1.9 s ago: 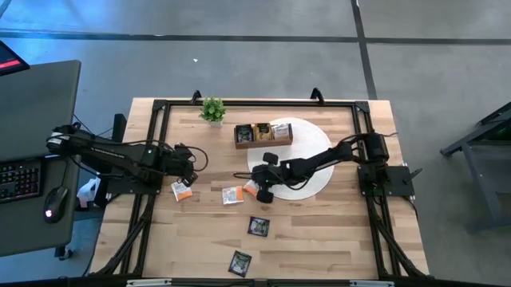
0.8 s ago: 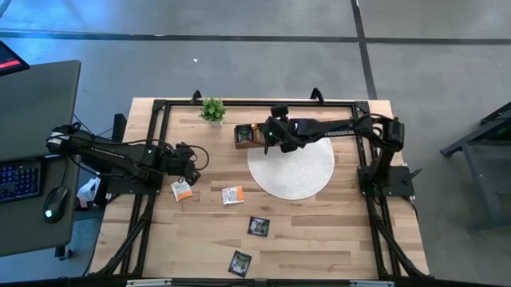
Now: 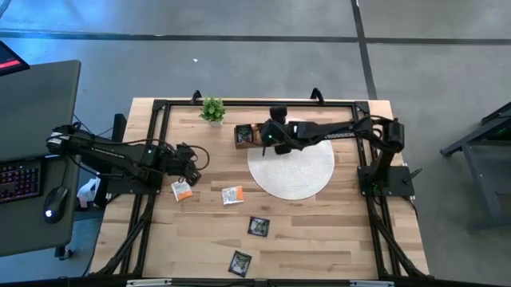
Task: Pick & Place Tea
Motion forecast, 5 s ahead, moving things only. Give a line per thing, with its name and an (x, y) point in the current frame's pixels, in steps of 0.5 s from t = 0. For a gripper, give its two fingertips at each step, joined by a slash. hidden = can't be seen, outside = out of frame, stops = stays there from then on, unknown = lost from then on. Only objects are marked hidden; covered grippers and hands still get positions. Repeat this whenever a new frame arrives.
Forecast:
white and orange tea packet: (181, 190) (181, 190) hidden hidden hidden hidden (220, 165) (220, 164) (222, 164) (223, 164) (230, 165)
robot's left gripper: (191, 161)/(196, 166) (183, 178)/(188, 184) (177, 182)/(180, 186) (197, 175)/(198, 175) (219, 168)/(219, 169) (222, 163)/(223, 163) stops
robot's right gripper: (273, 128)/(272, 123) (241, 174)/(240, 167) (241, 178)/(240, 172) (234, 169)/(235, 163) (227, 165)/(228, 160) (226, 159)/(228, 155) (225, 161)/(226, 158) (226, 160)/(227, 159) (225, 163)/(227, 157) (226, 159)/(227, 158) (230, 160)/(230, 159)

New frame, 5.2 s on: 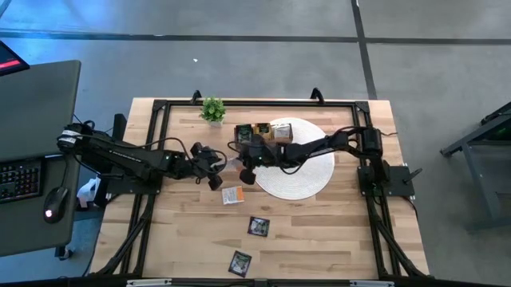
white and orange tea packet: (235, 164) (271, 132) (279, 128) stops
white and orange tea packet: (232, 195) (232, 195) (232, 195) (232, 195) (232, 195) (232, 195) (232, 195) (232, 195) (231, 194) (239, 173) (276, 132)
robot's left gripper: (222, 160)/(225, 165) (221, 162)/(225, 168) (222, 158)/(225, 164) (222, 157)/(225, 162) (222, 157)/(225, 163) (225, 158)/(228, 163) (226, 172)/(228, 178) (216, 187)/(218, 193) (211, 190)/(213, 197) stops
robot's right gripper: (236, 158)/(236, 158) (272, 132)/(272, 132) (281, 126)/(281, 126) (277, 127)/(277, 127) (274, 129)/(278, 124) (265, 139)/(269, 132) (242, 181)/(243, 172) (226, 193)/(226, 185) (226, 193)/(225, 187) (231, 173)/(231, 173) (275, 129)/(275, 129)

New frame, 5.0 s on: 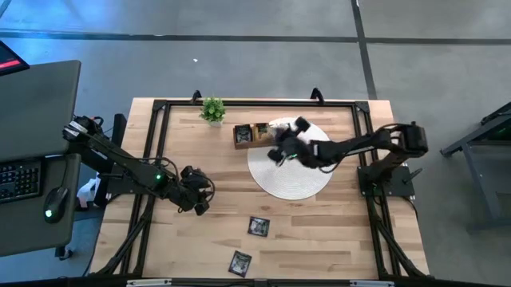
dark green tea packet: (259, 226) (259, 226) (259, 226) (259, 226) (259, 226) (259, 226) (259, 226) (257, 224) (251, 215) (245, 205) (241, 197)
robot's left gripper: (211, 187)/(214, 193) (212, 180)/(215, 186) (212, 181)/(215, 187) (212, 184)/(214, 190) (212, 184)/(214, 189) (212, 182)/(215, 188) (213, 182)/(216, 188) (216, 187)/(218, 193) (216, 187)/(218, 193) (223, 191)/(224, 197) (228, 190)/(230, 196)
robot's right gripper: (275, 129)/(275, 129) (280, 121)/(280, 121) (278, 122)/(282, 119) (280, 129)/(285, 124) (283, 134)/(284, 133) (276, 142)/(276, 142) (256, 202)/(255, 199) (263, 230)/(262, 220) (268, 223)/(267, 215) (258, 206)/(258, 205) (244, 189)/(243, 189)

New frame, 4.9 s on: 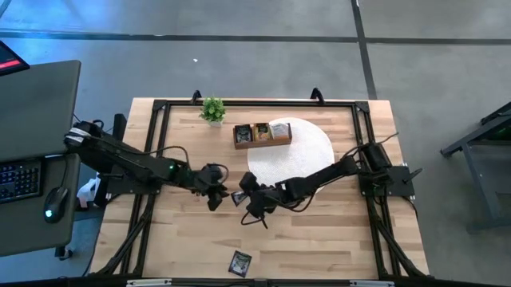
dark green tea packet: (240, 197) (241, 196) (243, 199) (241, 195) (240, 195) (239, 193) (238, 191) (238, 188) (241, 185) (242, 182) (243, 154)
robot's left gripper: (227, 190)/(229, 195) (232, 190)/(233, 195) (233, 190)/(234, 195) (236, 194)/(237, 197) (237, 195)/(237, 195) (234, 189)/(234, 189) (232, 188)/(232, 188) (232, 185)/(232, 185) (235, 183)/(235, 183) (235, 182)/(235, 182) (229, 180)/(230, 185)
robot's right gripper: (245, 191)/(245, 191) (244, 188)/(244, 188) (247, 191)/(247, 191) (239, 189)/(239, 189) (239, 188)/(239, 188) (249, 182)/(248, 176) (249, 185)/(249, 179) (245, 187)/(246, 181) (245, 187)/(246, 183) (245, 181)/(245, 181) (245, 170)/(245, 170)

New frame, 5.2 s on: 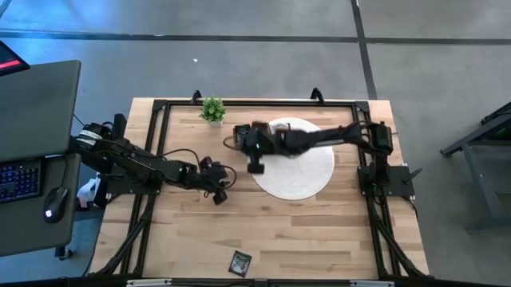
dark green tea packet: (244, 142) (243, 130) stops
dark green tea packet: (240, 264) (240, 264) (240, 264) (240, 264) (240, 264) (240, 264) (242, 252) (245, 231) (247, 215) (245, 214) (248, 211)
robot's left gripper: (228, 177)/(230, 183) (227, 176)/(230, 181) (227, 175)/(230, 181) (227, 175)/(229, 181) (227, 178)/(229, 184) (228, 181)/(230, 187) (228, 182)/(230, 187) (228, 185)/(230, 191) stops
robot's right gripper: (244, 150)/(244, 150) (249, 137)/(249, 137) (247, 136)/(247, 136) (246, 134)/(246, 130) (239, 161)/(238, 154) (243, 240)/(240, 233) (244, 260)/(241, 253) (248, 215)/(245, 210) (247, 205)/(244, 199) (249, 207)/(248, 201) (252, 201)/(252, 200)

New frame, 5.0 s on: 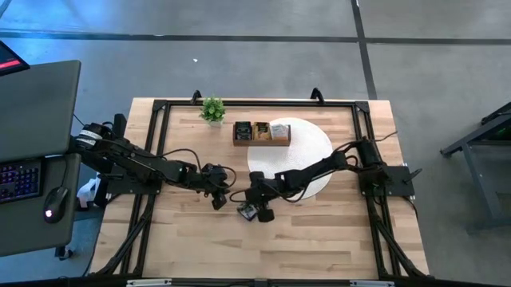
dark green tea packet: (248, 210) (246, 175) (243, 140) (241, 132) stops
robot's right gripper: (251, 201)/(251, 200) (249, 175)/(249, 175) (248, 128)/(248, 128) (247, 121)/(247, 121) (244, 127)/(244, 127) (248, 131)/(250, 129) (247, 133)/(247, 132) (242, 139)/(242, 139) (234, 133)/(234, 133) (237, 130)/(237, 124) (241, 131)/(242, 124)

